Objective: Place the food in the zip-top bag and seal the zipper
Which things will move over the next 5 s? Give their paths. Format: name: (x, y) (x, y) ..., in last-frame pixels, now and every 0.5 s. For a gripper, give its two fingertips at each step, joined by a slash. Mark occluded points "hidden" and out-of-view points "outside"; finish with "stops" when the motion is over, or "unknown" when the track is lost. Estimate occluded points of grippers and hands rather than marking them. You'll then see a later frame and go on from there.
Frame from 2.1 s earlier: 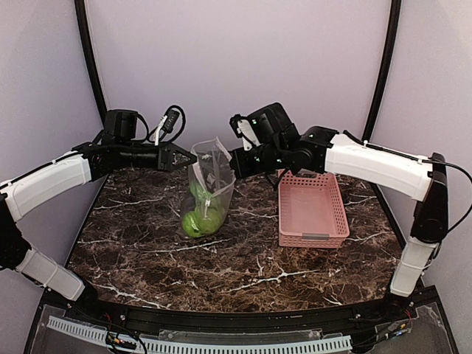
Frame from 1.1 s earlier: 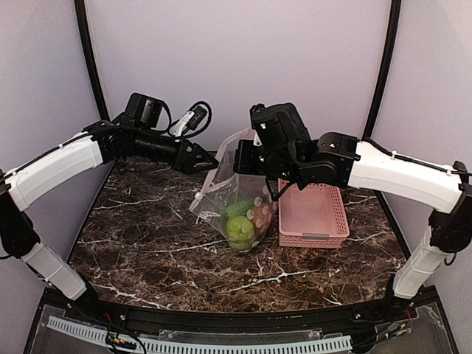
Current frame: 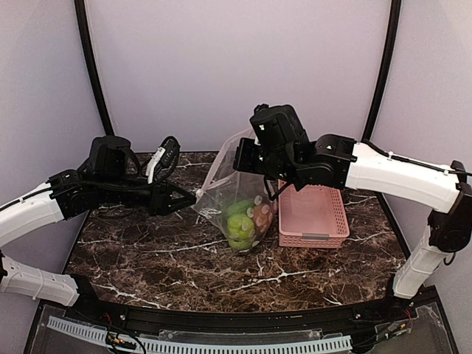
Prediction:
clear zip-top bag: (237, 195) (238, 194) (242, 201) (239, 208) (233, 204) (222, 197) (225, 214) (228, 220) (227, 222) (226, 224) (226, 225)
round green fruit: (240, 226) (242, 225) (244, 238) (239, 245) (224, 237) (199, 223) (202, 243) (208, 252) stops
green cucumber: (240, 207) (241, 207) (241, 215) (239, 223) (230, 219) (215, 211) (219, 230) (222, 234) stops
brown potato: (261, 215) (263, 216) (261, 221) (258, 231) (246, 231) (226, 231) (228, 253) (233, 258) stops
robot's left gripper: (191, 197)/(195, 200) (192, 193)/(192, 194) (190, 172)/(193, 180) (185, 213)/(189, 227) (197, 222)/(198, 225) (186, 187)/(186, 188) (186, 200)/(186, 201) (184, 210)/(184, 211) stops
robot's right gripper: (240, 152)/(241, 152) (247, 159)/(248, 159) (249, 163)/(249, 163) (242, 162)/(243, 162) (243, 161)/(244, 161) (243, 158)/(244, 158) (260, 168)/(279, 165) (214, 159)/(226, 143) (194, 193)/(197, 181) (190, 201)/(192, 191) (187, 203)/(188, 194)

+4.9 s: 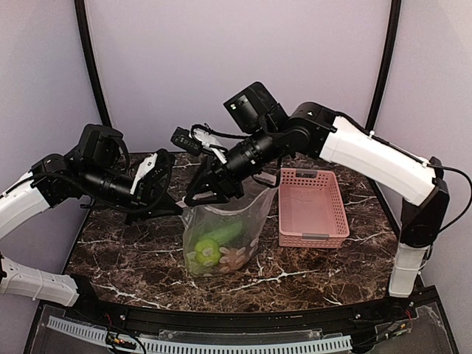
clear zip-top bag: (226, 225) (227, 228) (227, 231) (227, 228) (227, 229) (225, 226) (222, 224) (217, 222) (214, 219) stops
round green fruit: (207, 252) (208, 254) (209, 258) (206, 253) (205, 254) (203, 249) (200, 243) (198, 239) (194, 236) stops
brown potato: (232, 258) (232, 261) (234, 264) (230, 261) (229, 263) (226, 261) (222, 259) (216, 258) (213, 257) stops
robot's left gripper: (182, 210)/(182, 211) (182, 204)/(181, 211) (182, 198)/(181, 204) (182, 198)/(181, 200) (181, 195)/(181, 196) (179, 187)/(179, 188) (175, 181)/(176, 182) (170, 174)/(171, 175) (166, 169)/(167, 170) stops
robot's right gripper: (187, 203)/(189, 193) (186, 201)/(187, 199) (188, 203)/(188, 201) (189, 198)/(190, 196) (190, 194)/(191, 192) (192, 189)/(193, 187) (199, 185)/(200, 183) (205, 183)/(207, 181) stops

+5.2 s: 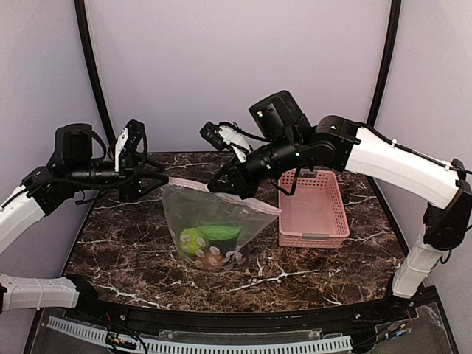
green cucumber: (218, 232) (218, 232) (217, 232) (216, 232) (216, 232) (216, 232) (217, 233) (216, 233) (213, 234) (211, 235) (209, 235)
robot's left gripper: (165, 168)/(168, 180) (179, 179)/(179, 186) (180, 181)/(180, 182) (181, 176)/(180, 188) (184, 176)/(183, 183) (188, 180)/(188, 184) (190, 184)/(190, 185) (192, 185)/(192, 186) (187, 182)/(187, 183) (184, 180)/(184, 181) (182, 180)/(182, 181)
robot's right gripper: (210, 188)/(211, 186) (209, 189)/(210, 188) (205, 188)/(206, 187) (200, 185)/(201, 184) (198, 185)/(199, 184) (198, 186)/(199, 184) (199, 187)/(200, 185) (197, 186)/(198, 185) (203, 186)/(204, 185) stops

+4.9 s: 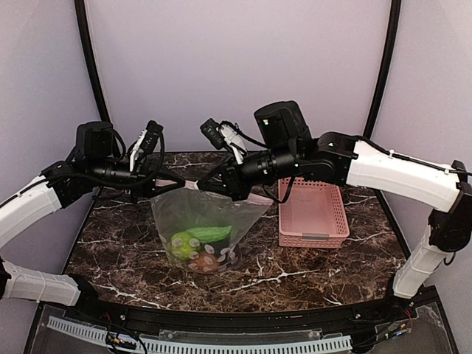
green cucumber: (209, 235) (209, 235) (208, 236) (208, 236) (204, 231) (200, 226) (203, 227) (205, 228) stops
brown potato: (205, 263) (205, 264) (205, 264) (204, 264) (201, 259) (201, 254) (202, 255) (204, 256) stops
robot's right gripper: (201, 185)/(202, 183) (203, 187)/(204, 185) (205, 187)/(206, 186) (205, 187)/(206, 186) (222, 197)/(224, 195) (197, 182)/(205, 172) (187, 188)/(192, 181) (190, 188)/(192, 186) (195, 191)/(196, 189) (196, 193)/(197, 191) (196, 198)/(197, 196)

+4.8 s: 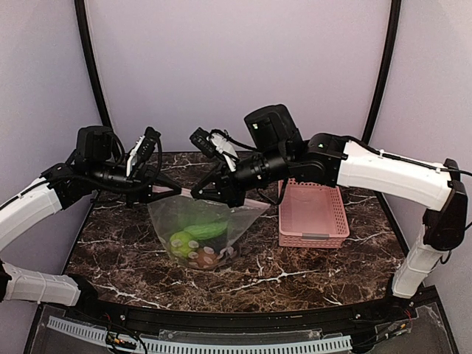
robot's left gripper: (179, 187)/(178, 187) (178, 189)/(178, 190) (180, 189)/(180, 190) (182, 190)/(182, 190) (182, 189)/(182, 189) (180, 186)/(180, 187) (180, 188)/(180, 188) (183, 180)/(181, 195) (200, 181)/(197, 193) (200, 190)/(200, 191) (192, 182)/(192, 183)
robot's right gripper: (196, 196)/(197, 194) (197, 200)/(198, 198) (196, 197)/(197, 195) (194, 200)/(195, 199) (193, 198)/(194, 196) (208, 209)/(215, 196) (202, 198)/(205, 193) (202, 197)/(202, 196) (202, 198)/(202, 197) (204, 198)/(205, 197) (212, 193)/(212, 193)

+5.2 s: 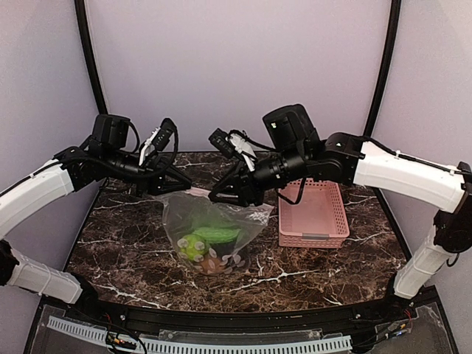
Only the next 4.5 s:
robot's left gripper: (191, 183)/(190, 185) (191, 185)/(190, 187) (191, 179)/(187, 194) (184, 185)/(184, 185) stops
robot's right gripper: (211, 198)/(215, 190) (199, 198)/(203, 189) (203, 196)/(204, 196) (205, 195)/(206, 193) (188, 191)/(198, 177) (188, 188)/(193, 181) (190, 188)/(193, 184) (199, 188)/(202, 185) (190, 188)/(197, 180) (191, 186)/(192, 184)

